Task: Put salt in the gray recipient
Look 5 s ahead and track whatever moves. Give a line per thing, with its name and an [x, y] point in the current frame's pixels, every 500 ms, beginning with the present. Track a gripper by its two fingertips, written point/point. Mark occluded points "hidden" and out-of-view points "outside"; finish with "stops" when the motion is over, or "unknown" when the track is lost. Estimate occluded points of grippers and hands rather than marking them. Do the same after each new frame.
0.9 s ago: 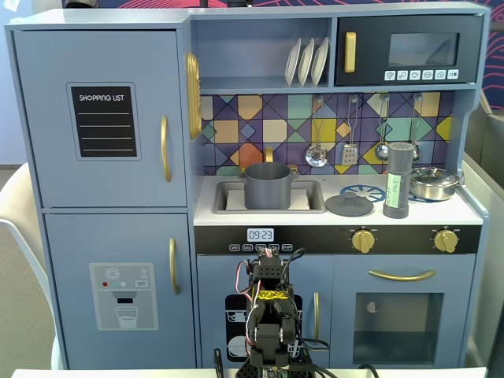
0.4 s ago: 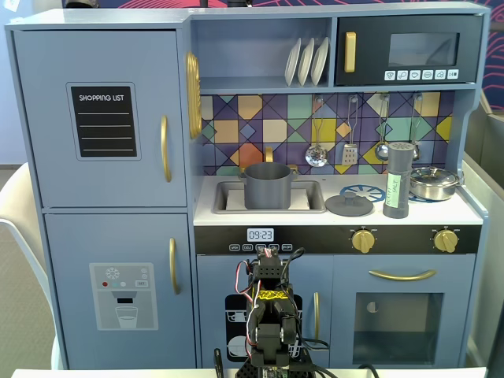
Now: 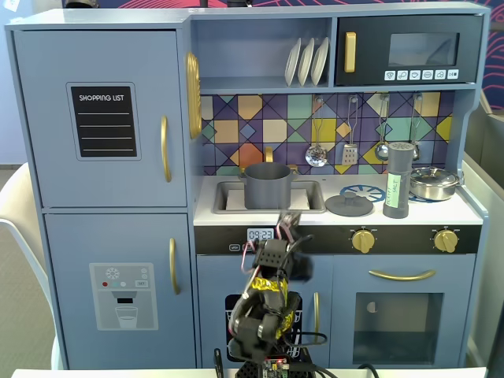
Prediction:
gray salt shaker with green label: [398, 180] [398, 180] [398, 180] [398, 180] [398, 178] [365, 145] [281, 138] [248, 133] [245, 135] [243, 136] [247, 139]
black robot gripper: [301, 261]/[309, 263] [346, 206]/[362, 208] [373, 176]/[398, 177] [389, 176]/[415, 180] [391, 170]/[415, 173] [354, 139]/[376, 147] [286, 121]/[281, 148] [258, 122]/[241, 143] [255, 124]/[238, 144] [252, 125]/[236, 146] [256, 128]/[239, 148]

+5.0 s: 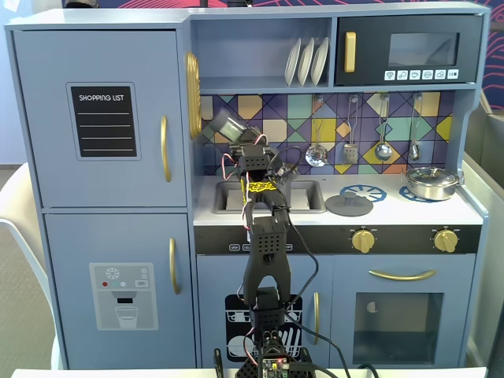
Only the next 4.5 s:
gray salt shaker with green label: [247, 139] [333, 135] [375, 142] [388, 157] [401, 172] [400, 180] stops
black robot gripper: [256, 128]/[239, 148] [329, 128]/[342, 136] [365, 136]/[391, 140] [379, 151]/[404, 154] [392, 165]/[418, 168] [391, 172]/[417, 176] [382, 177]/[409, 183] [348, 196]/[368, 199] [297, 236]/[308, 238] [266, 261]/[272, 261]

